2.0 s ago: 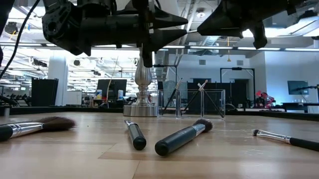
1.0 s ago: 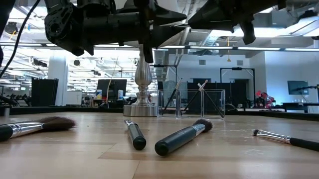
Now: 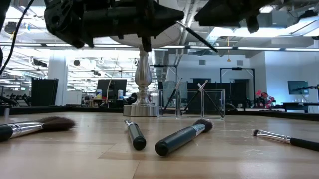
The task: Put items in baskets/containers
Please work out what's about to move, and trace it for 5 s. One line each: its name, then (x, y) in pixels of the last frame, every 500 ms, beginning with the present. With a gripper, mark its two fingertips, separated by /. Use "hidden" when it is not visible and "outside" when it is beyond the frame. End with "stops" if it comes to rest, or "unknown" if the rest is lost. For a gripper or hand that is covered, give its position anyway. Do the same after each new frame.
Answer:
thin black makeup brush: (193, 34) (162, 54) (160, 85) (162, 94) stops
small eyeshadow brush: (291, 141) (291, 141) (291, 141) (291, 141) (291, 141) (291, 141) (291, 141) (289, 141) (272, 133) (280, 130) (294, 128)
robot's left gripper: (183, 15)/(183, 15) (162, 37)/(163, 36) (164, 65)/(164, 65) (164, 65)/(166, 65) (155, 25)/(156, 22) (148, 36)/(149, 35) (150, 25)/(150, 22) (144, 38)/(143, 36) (144, 38)/(143, 36) (144, 38)/(143, 35) (145, 34)/(145, 31)
robot's right gripper: (195, 20)/(199, 23) outside/(215, 1) (204, 7)/(207, 12) (201, 8)/(204, 14) (191, 29)/(195, 43) (247, 73)/(253, 92) (268, 122)/(278, 131) (261, 149)/(269, 150) (225, 134)/(228, 133) (223, 135)/(229, 131) (252, 42)/(254, 50)

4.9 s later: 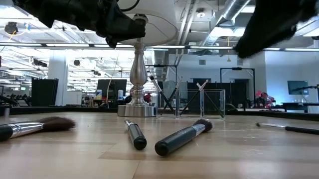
small eyeshadow brush: (291, 129) (304, 127) (297, 127) (291, 127) (268, 98) (238, 56) (212, 28) (201, 23) (202, 18) (198, 15) (194, 12)
robot's left gripper: (145, 34)/(145, 31) (145, 34)/(145, 30) (146, 31)/(147, 27) (146, 30)/(147, 26) (167, 45)/(166, 38) (178, 48)/(179, 41) (179, 37)/(179, 29) (178, 23)/(178, 15) (178, 22)/(178, 14) (177, 14)/(177, 7) (176, 10)/(176, 6)
robot's right gripper: (238, 51)/(241, 58) (317, 117)/(318, 116) (308, 136)/(308, 133) (302, 135)/(302, 134) (270, 114)/(271, 114) (226, 55)/(226, 56) (182, 25)/(183, 26) (182, 25)/(182, 26) (184, 18)/(185, 18) (181, 12)/(181, 13) (179, 14)/(179, 14)

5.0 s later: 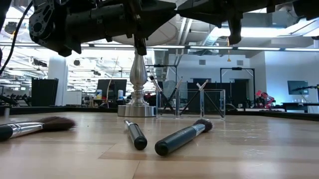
small eyeshadow brush: (194, 12) (191, 23) (193, 44) (193, 62) (188, 75) (183, 88) (182, 91) stops
thick round-headed makeup brush: (183, 137) (183, 137) (183, 137) (183, 137) (183, 137) (183, 137) (183, 137) (183, 137) (181, 136) (180, 128) (182, 109)
angled Solve makeup brush: (136, 134) (136, 134) (136, 134) (136, 134) (136, 134) (136, 134) (136, 134) (136, 134) (134, 134) (124, 131) (112, 126)
robot's left gripper: (176, 10)/(176, 6) (176, 8)/(176, 7) (186, 30)/(186, 29) (183, 43)/(183, 43) (179, 58)/(180, 58) (180, 59)/(182, 59) (173, 32)/(176, 31) (136, 24)/(136, 20) (132, 33)/(132, 29) (133, 37)/(134, 33) (134, 30)/(132, 23)
robot's right gripper: (179, 14)/(179, 14) (176, 12)/(179, 18) outside outside outside outside outside (195, 50)/(183, 61) (203, 126)/(186, 129) (198, 148)/(190, 147) (187, 100)/(183, 101)

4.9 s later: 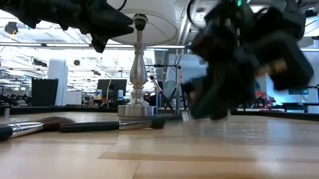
thick round-headed makeup brush: (187, 115) (163, 84) (159, 79) (158, 79) (158, 78) (156, 76) (154, 74) (156, 68) (161, 46) (165, 25) (165, 13)
robot's left gripper: (134, 30)/(133, 23) (142, 60)/(141, 54) (143, 81)/(142, 77) (143, 91)/(142, 88) (145, 81)/(144, 79) (144, 82)/(143, 78) (145, 81)/(144, 79) (145, 81)/(145, 80) (158, 52)/(158, 50) (161, 29)/(161, 27) (161, 21)/(161, 19)
robot's right gripper: (193, 118)/(189, 119) (171, 83)/(170, 83) (169, 79)/(168, 79) (167, 78)/(167, 78) (167, 78)/(167, 78) (165, 75)/(164, 75) (163, 73)/(163, 73) (161, 50)/(162, 50) outside (188, 49)/(191, 54) (171, 20)/(175, 26)

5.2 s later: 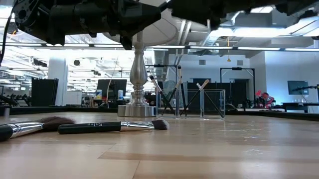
thick round-headed makeup brush: (164, 7) (163, 1) (181, 20) (198, 38) (212, 60) (210, 85) (213, 91) (219, 92) stops
robot's left gripper: (161, 15)/(160, 12) (160, 9)/(160, 6) (160, 7)/(159, 2) (161, 14)/(160, 5) (161, 14)/(160, 5) (161, 16)/(160, 8) (161, 20)/(160, 13) (157, 19)/(155, 10) (136, 29)/(133, 19) (118, 23)/(115, 14) (119, 31)/(116, 22)
robot's right gripper: (168, 8)/(171, 15) outside outside (192, 3)/(193, 4) (209, 60)/(211, 61) (206, 90)/(208, 90) (201, 82)/(208, 82) (190, 35)/(196, 40) (173, 47)/(170, 53) (134, 108)/(132, 110) (138, 137)/(137, 135)

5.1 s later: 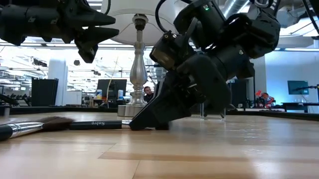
angled Solve makeup brush: (118, 125) (128, 105) (139, 84) (145, 72) (145, 71) (146, 60) (147, 34) hidden hidden hidden hidden
robot's left gripper: (119, 32)/(116, 22) (127, 66)/(123, 58) (132, 81)/(127, 70) (130, 84)/(126, 74) (134, 83)/(133, 77) (135, 80)/(134, 78) (145, 50)/(144, 47) (141, 3)/(140, 0) outside outside (144, 7)/(142, 2)
robot's right gripper: (137, 135)/(137, 134) (152, 104)/(151, 103) (160, 89)/(159, 89) (154, 69)/(154, 69) (154, 69)/(154, 69) (153, 64)/(152, 65) outside outside outside outside outside

